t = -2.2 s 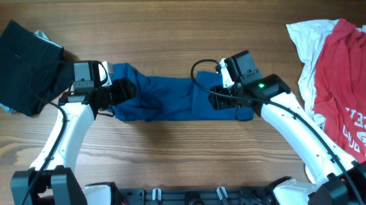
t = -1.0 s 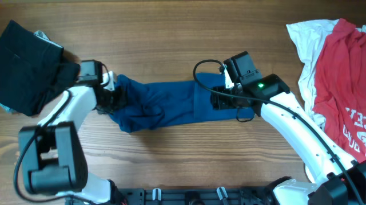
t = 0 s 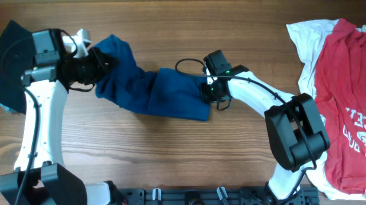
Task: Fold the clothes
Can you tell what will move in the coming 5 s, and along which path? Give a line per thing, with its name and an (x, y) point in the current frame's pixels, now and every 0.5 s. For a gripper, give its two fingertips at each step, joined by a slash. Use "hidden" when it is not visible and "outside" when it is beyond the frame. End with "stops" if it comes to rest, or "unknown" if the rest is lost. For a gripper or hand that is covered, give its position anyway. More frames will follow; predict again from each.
blue shirt: (148, 87) (156, 93) (154, 98) (157, 102) (157, 102) (157, 103) (156, 103) (156, 103) (156, 103) (155, 103) (156, 110)
robot's left gripper: (116, 62)/(117, 61) (150, 66)/(151, 66) (152, 74)/(154, 74) (159, 93)/(162, 93) (145, 94)/(160, 92) (125, 89)/(139, 83) (127, 102)/(141, 96) (127, 102)/(141, 96) (126, 102)/(141, 96) (126, 103)/(141, 96) (128, 113)/(139, 108)
robot's right gripper: (203, 99)/(209, 98) (188, 109)/(194, 108) (184, 116)/(191, 115) (194, 99)/(202, 98) (189, 98)/(200, 95) (154, 87)/(168, 82) (156, 100)/(169, 99) (198, 116)/(208, 116) (181, 99)/(192, 98) (184, 128)/(193, 127) (192, 106)/(205, 104)

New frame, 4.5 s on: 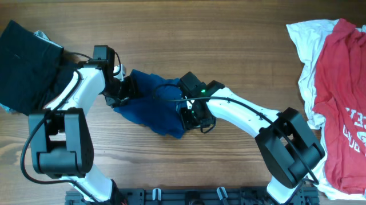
blue shirt: (155, 103) (156, 110) (157, 117) (159, 119) (167, 117) (170, 116) (170, 116) (151, 103) (122, 86) (57, 53) (22, 55)
robot's left gripper: (126, 103)/(141, 96) (128, 113)/(139, 108) (126, 127)/(141, 119) (121, 105)/(137, 98) (122, 131)/(132, 127) (123, 119)/(137, 112) (142, 96)/(161, 94) (169, 104)/(169, 104) (109, 70)/(110, 70) (42, 43)/(44, 42) outside
robot's right gripper: (184, 128)/(193, 127) (192, 106)/(205, 104) (188, 114)/(201, 110) (171, 129)/(181, 126) (186, 112)/(198, 110) (202, 87)/(216, 85) (206, 89)/(222, 87) (207, 91)/(223, 89) (207, 92)/(224, 90) stops

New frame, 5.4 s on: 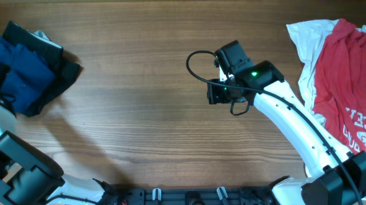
robot's left gripper: outside (65, 43)/(84, 27) (134, 91)/(159, 86) (121, 96)/(153, 102) (104, 106)/(138, 109) (95, 112)/(129, 113) (96, 98)/(131, 100) (78, 98)/(113, 93) stops
robot's right gripper: (209, 95)/(226, 94) (198, 84)/(226, 82) (203, 76)/(233, 72) (221, 95)/(255, 93) (266, 64)/(302, 70) (283, 114)/(319, 119) (278, 123)/(311, 129) (278, 123)/(311, 129) (280, 126)/(314, 131) (266, 132)/(295, 138) (266, 109)/(298, 110)

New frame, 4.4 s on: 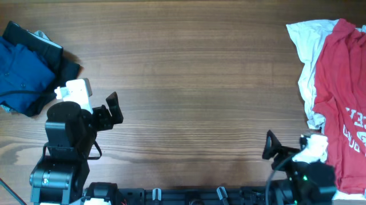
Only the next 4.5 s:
robot's left gripper: (79, 99)/(113, 94) (79, 99)/(113, 94) (79, 99)/(113, 94) (79, 99)/(113, 94) (79, 99)/(113, 94) (77, 100)/(112, 95) (86, 127)/(118, 123) (97, 110)/(126, 110) (102, 108)/(131, 111) (102, 108)/(131, 111)
robot's right gripper: (270, 132)/(300, 137) (269, 113)/(299, 116) (262, 105)/(295, 102) (260, 106)/(293, 103) stops

